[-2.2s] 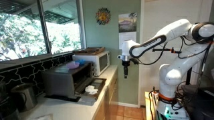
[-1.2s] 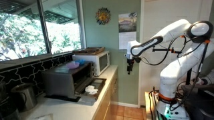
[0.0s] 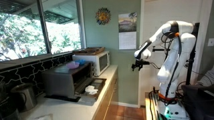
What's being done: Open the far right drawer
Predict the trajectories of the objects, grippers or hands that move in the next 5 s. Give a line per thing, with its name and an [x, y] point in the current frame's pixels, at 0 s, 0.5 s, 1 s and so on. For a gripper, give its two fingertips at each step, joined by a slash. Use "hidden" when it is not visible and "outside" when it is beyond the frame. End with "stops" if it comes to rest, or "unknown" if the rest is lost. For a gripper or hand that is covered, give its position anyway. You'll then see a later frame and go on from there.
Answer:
gripper: [139, 70]/[133, 71] [136, 72]/[130, 70] [134, 72]/[129, 71] [130, 79]/[125, 76] [130, 81]/[125, 78] [129, 81]/[124, 79] [125, 81]/[120, 78] [122, 81]/[117, 78] [121, 83]/[117, 79] stops

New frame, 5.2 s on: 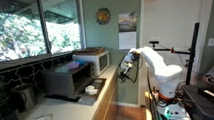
gripper: [121, 83]/[116, 80] [120, 83]/[116, 80] [120, 84]/[116, 81] [120, 84]/[116, 81] [121, 84]/[116, 82] [121, 84]/[116, 82] [124, 84]/[119, 82] [130, 84]/[125, 81] [128, 72]/[123, 70] [128, 74]/[123, 71] [130, 74]/[125, 72]

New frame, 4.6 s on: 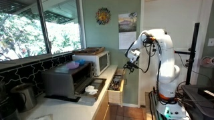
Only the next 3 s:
wooden utensil drawer: [116, 88] [116, 88] [116, 88] [116, 88] [118, 88] [121, 89] [125, 89]
gripper: [129, 74]/[124, 71] [130, 75]/[125, 72] [128, 75]/[123, 73] [127, 78]/[122, 77] [130, 79]/[124, 78] [137, 80]/[131, 80] [139, 77]/[133, 78]

